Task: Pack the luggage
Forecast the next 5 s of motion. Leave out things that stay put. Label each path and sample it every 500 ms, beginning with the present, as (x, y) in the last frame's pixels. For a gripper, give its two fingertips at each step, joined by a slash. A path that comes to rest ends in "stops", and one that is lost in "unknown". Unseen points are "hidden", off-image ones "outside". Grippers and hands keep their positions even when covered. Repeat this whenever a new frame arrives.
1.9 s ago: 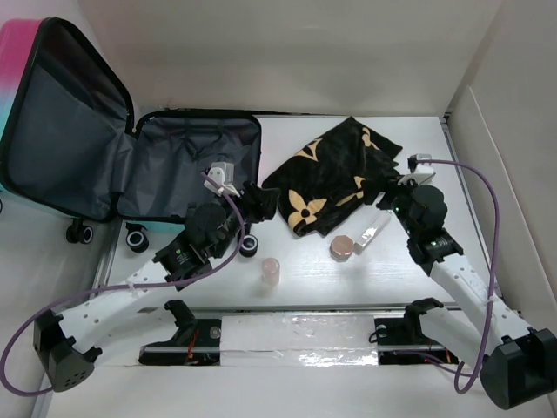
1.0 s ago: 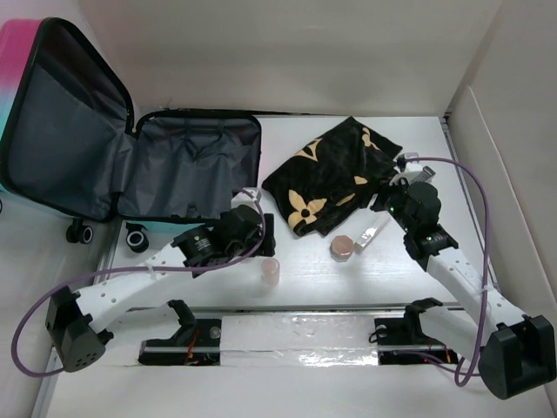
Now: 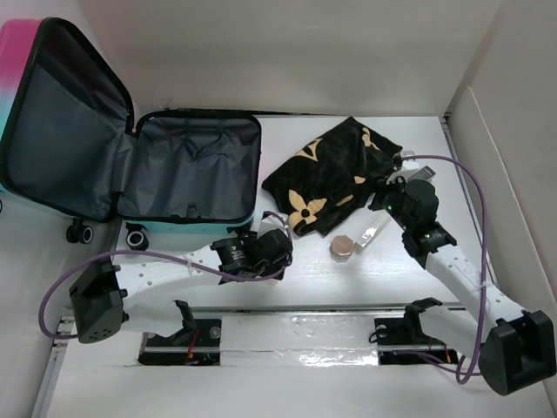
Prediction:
small pink bottle: (271, 272) hidden hidden hidden (197, 187) (197, 187) (197, 187) (197, 187) hidden hidden hidden
robot's left gripper: (264, 263)/(278, 267) (268, 233)/(282, 235) (206, 147)/(218, 141) (192, 174)/(210, 158) (290, 199)/(300, 200) (329, 237)/(350, 251) (333, 240)/(351, 253) (330, 244)/(345, 255) (244, 164)/(262, 159) (219, 180)/(235, 173) (257, 169)/(272, 166)
robot's right gripper: (349, 185)/(369, 182) (350, 184)/(370, 182) (346, 186)/(366, 182) (343, 187)/(363, 183) (367, 178)/(376, 177) (367, 176)/(387, 176) (367, 176)/(386, 176) (367, 176)/(386, 176) (363, 179)/(381, 178) (360, 181)/(378, 180) (373, 179)/(373, 179)

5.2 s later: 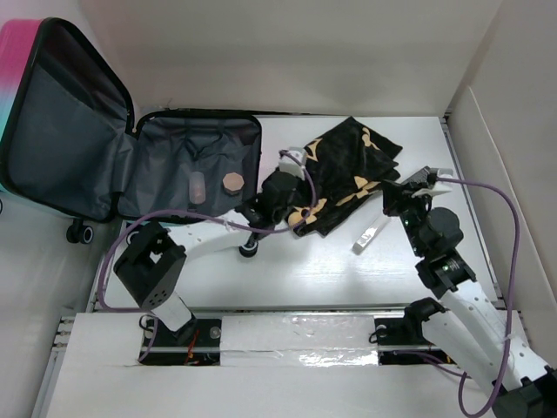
slim white box: (372, 232) (372, 232) (372, 232) hidden hidden hidden (204, 192) stops
robot's left gripper: (304, 184)/(317, 186) (371, 219)/(388, 234) (370, 224)/(379, 233) (363, 229)/(367, 233) (299, 165)/(305, 167) (196, 178)/(216, 167) (243, 172)/(262, 168) (287, 197)/(307, 204) stops
robot's right gripper: (385, 179)/(385, 179) (400, 182)/(407, 183) (409, 183)/(418, 185) (409, 183)/(418, 185) (404, 183)/(413, 185) (375, 187)/(386, 189) (392, 178)/(413, 187) (419, 165)/(435, 177) (409, 172)/(424, 182) (402, 172)/(423, 185) (410, 178)/(421, 185)

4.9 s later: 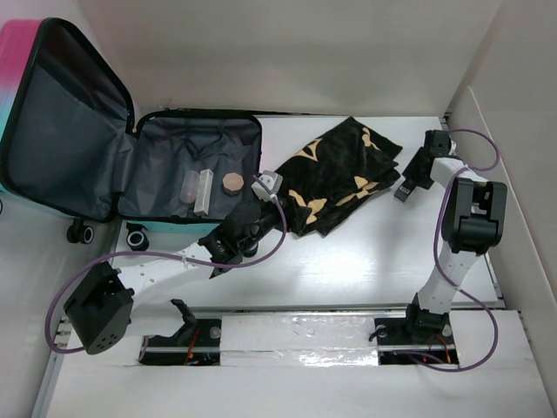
shiny dark grey box: (412, 181) (408, 171) (271, 159) (228, 190) (222, 195) stops
black cloth with tan flowers: (332, 177) (332, 177) (332, 177) (332, 177) (332, 177) (332, 177) (348, 180) (355, 187) stops
robot's left gripper: (289, 201)/(308, 208) (284, 200)/(302, 207) (219, 197)/(234, 198) (211, 199)/(227, 197) (235, 200)/(252, 200) (238, 200)/(257, 201) (263, 193)/(288, 197) (299, 193)/(323, 198) (305, 208)/(328, 211) (309, 211)/(329, 213) (324, 212)/(324, 212)
robot's right gripper: (409, 177)/(421, 184) (402, 162)/(414, 168) (264, 154)/(275, 154) (237, 163)/(250, 161) (296, 208)/(313, 205) (302, 216)/(309, 214) (353, 228)/(353, 228) (370, 221)/(391, 227) (371, 217)/(395, 223) (367, 216)/(390, 220) (363, 206)/(385, 209)

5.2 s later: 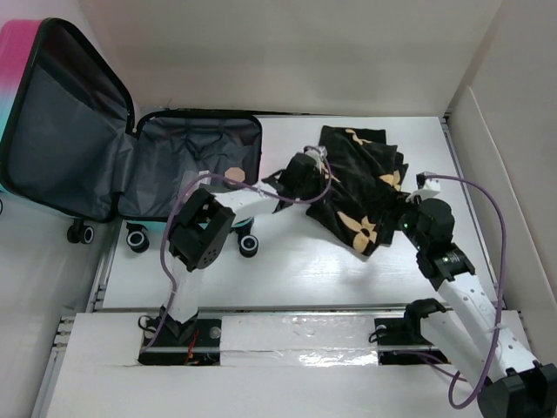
black cloth with tan flowers: (357, 188) (295, 133) (230, 140) (190, 148) (184, 157) (184, 157) (184, 157) (184, 157) (184, 158) (184, 161) (184, 163)
robot's left gripper: (327, 197)/(327, 197) (284, 93)/(284, 93) (163, 136)/(163, 136) (131, 129)/(132, 129) (148, 180)/(150, 179) (132, 144)/(157, 127) (177, 148)/(198, 140) (185, 133)/(204, 125) (203, 141)/(203, 141) (218, 147)/(218, 147) (211, 153)/(228, 150)
robot's right gripper: (365, 201)/(387, 204) (369, 190)/(390, 193) (369, 189)/(390, 191) (367, 190)/(388, 191) (361, 192)/(382, 192) (365, 193)/(375, 193) (355, 195)/(364, 194) (334, 204)/(349, 200) stops

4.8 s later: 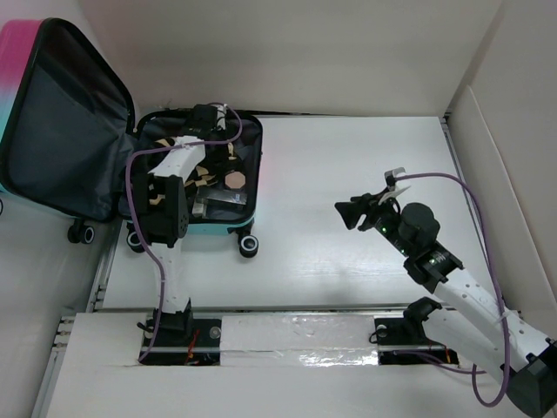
robot's left gripper: (226, 158)/(226, 158) (206, 126)/(224, 121) (217, 127)/(233, 122) (225, 127)/(227, 126) (237, 143)/(237, 143) (242, 157)/(251, 156) (217, 121)/(229, 119) (106, 173)/(106, 173) (64, 237)/(76, 217) (50, 207)/(56, 198) (93, 189)/(93, 188)
robot's right gripper: (336, 202)/(352, 197) (335, 203)/(350, 198) (333, 204)/(348, 199) (332, 204)/(348, 200) (335, 202)/(350, 198) (336, 202)/(352, 197) (338, 202)/(347, 199) (343, 202)/(343, 202) (337, 209)/(348, 203) (331, 213)/(342, 207) (329, 213)/(340, 208)

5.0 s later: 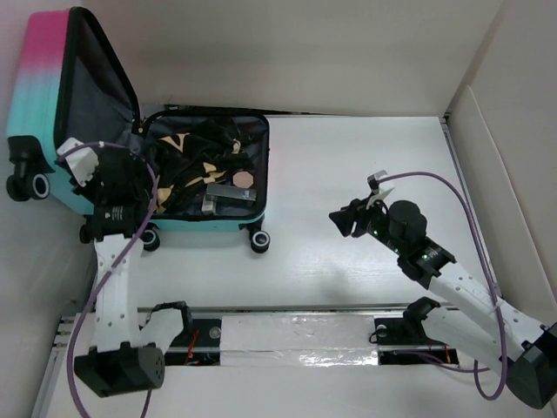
pink and teal suitcase: (136, 138) (176, 141) (181, 152) (190, 158) (197, 162) (197, 162) (204, 163) (232, 170) (277, 176) (279, 180) (279, 180)
robot's left gripper: (93, 189)/(93, 188) (185, 176)/(185, 176) (245, 217)/(252, 234) (244, 179)/(243, 204) (161, 80)/(166, 77) (88, 125)/(95, 119) (116, 156)/(122, 151) (159, 181)/(164, 177) (206, 200)/(211, 196) (194, 203)/(213, 189) (193, 90)/(213, 75)
robot's right gripper: (329, 213)/(340, 208) (320, 209)/(332, 205) (321, 193)/(329, 192) (330, 188)/(332, 187) (327, 190)/(327, 190) (317, 198)/(317, 198) (303, 184)/(307, 184) (307, 169)/(314, 169) (346, 151)/(355, 150) (313, 113)/(331, 110) (344, 199)/(344, 199)

